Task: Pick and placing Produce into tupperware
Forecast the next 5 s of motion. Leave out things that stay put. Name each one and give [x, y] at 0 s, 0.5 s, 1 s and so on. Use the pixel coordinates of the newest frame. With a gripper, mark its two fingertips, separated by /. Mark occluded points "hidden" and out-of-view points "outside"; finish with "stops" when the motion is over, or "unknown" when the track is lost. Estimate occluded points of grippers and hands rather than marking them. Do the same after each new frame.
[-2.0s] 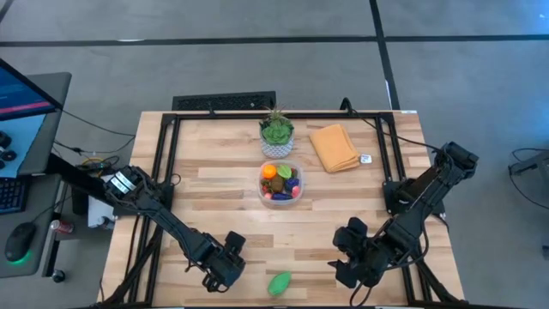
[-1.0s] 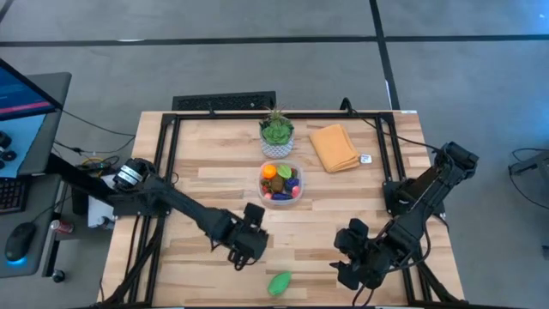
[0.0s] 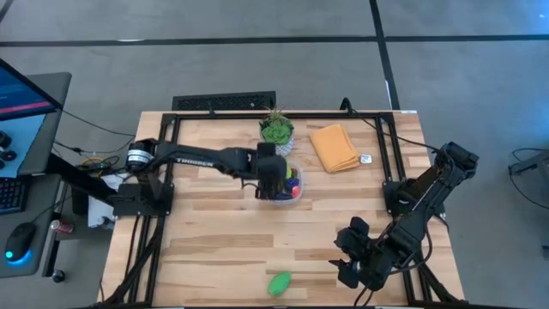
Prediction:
robot's left gripper: [275, 164]/[274, 179] [280, 160]/[280, 174] [279, 166]/[279, 179] [279, 165]/[279, 180] [278, 163]/[278, 180] [281, 157]/[281, 176] [271, 193]/[266, 215] [251, 213]/[250, 237] [225, 221]/[233, 245] [213, 234]/[222, 257] [201, 233]/[211, 255]
robot's right gripper: [330, 262]/[335, 242] [330, 261]/[335, 241] [331, 260]/[336, 241] [331, 259]/[337, 240] [330, 258]/[336, 239] [329, 254]/[336, 235] [327, 249]/[333, 230] [317, 253]/[320, 233] [307, 275]/[302, 253] [292, 289]/[287, 267] [282, 295]/[274, 275]

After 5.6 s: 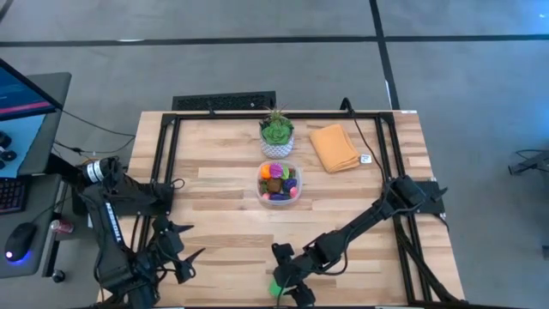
green toy gourd: [280, 283] [280, 283] [281, 283] [281, 282] [279, 280] [278, 275] [276, 269] [270, 260] [267, 246] [268, 226] [286, 206]
robot's right gripper: [285, 295]/[277, 276] [287, 295]/[278, 276] [285, 294]/[278, 275] [289, 290]/[284, 272] [287, 286]/[284, 271] [285, 280]/[283, 266] [282, 276]/[280, 262] [275, 270]/[274, 256] [268, 255]/[268, 241] [268, 236]/[271, 222] [284, 214]/[290, 202]

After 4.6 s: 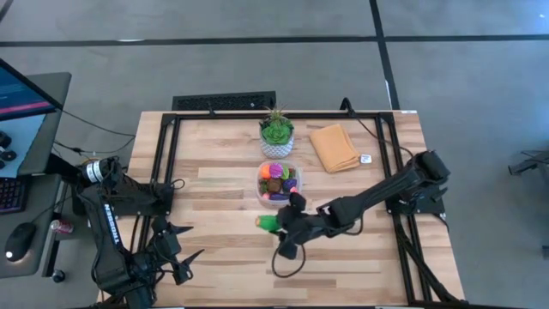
green toy gourd: [269, 222] [290, 202] [293, 189] [287, 185] [276, 189] [276, 190] stops
robot's left gripper: [193, 227]/[203, 248] [194, 226]/[204, 248] [199, 221]/[209, 242] [203, 216]/[214, 236] [204, 214]/[216, 234] [204, 214]/[216, 234] [204, 214]/[216, 234] [204, 214]/[216, 234] [207, 213]/[219, 233] [216, 196]/[230, 218] [222, 174]/[239, 194]
robot's right gripper: [270, 232]/[273, 219] [288, 210]/[294, 198] [290, 197]/[297, 187] [283, 192]/[290, 183] [275, 198]/[280, 188] [276, 198]/[281, 189] [276, 199]/[281, 188] [282, 199]/[287, 188] [286, 193]/[291, 181] [302, 183]/[305, 170] [329, 181]/[331, 167]

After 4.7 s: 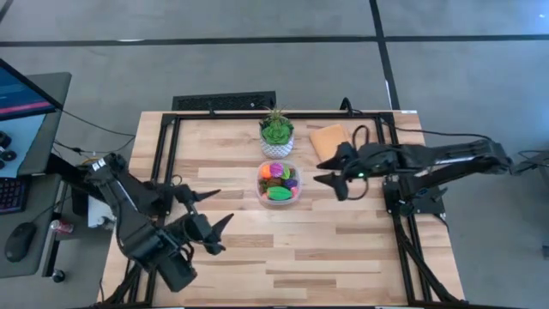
robot's left gripper: [220, 191]/[232, 213] [222, 165]/[241, 184] [229, 167]/[249, 184] [285, 191]/[295, 218] [302, 200]/[302, 231] [315, 168]/[311, 195] [307, 156]/[302, 182] [260, 151]/[260, 175] [235, 149]/[237, 171] [222, 152]/[224, 172] [213, 153]/[213, 173]
robot's right gripper: [313, 180]/[317, 167] [333, 181]/[335, 167] [334, 181]/[335, 166] [332, 172]/[333, 157] [333, 178]/[331, 160] [343, 173]/[340, 155] [359, 159]/[358, 141] [359, 161]/[359, 142] [362, 162]/[362, 144] [363, 174]/[360, 157] [358, 178]/[355, 161]

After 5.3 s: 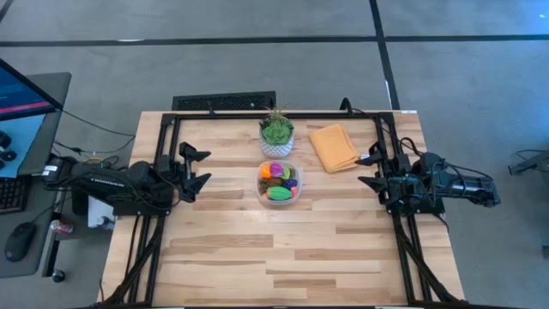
robot's left gripper: [210, 153]/[211, 173] [199, 149]/[200, 170] [180, 145]/[183, 168] [172, 145]/[176, 168] [193, 153]/[195, 175] [208, 161]/[209, 181] [214, 176]/[211, 197] stops
robot's right gripper: [358, 177]/[355, 161] [358, 178]/[355, 162] [358, 178]/[355, 162] [357, 178]/[354, 162] [357, 178]/[354, 162] [357, 179]/[354, 163] [359, 179]/[355, 163] [358, 182]/[353, 166] [354, 187]/[350, 171] [348, 191]/[345, 176] [344, 190]/[342, 175]

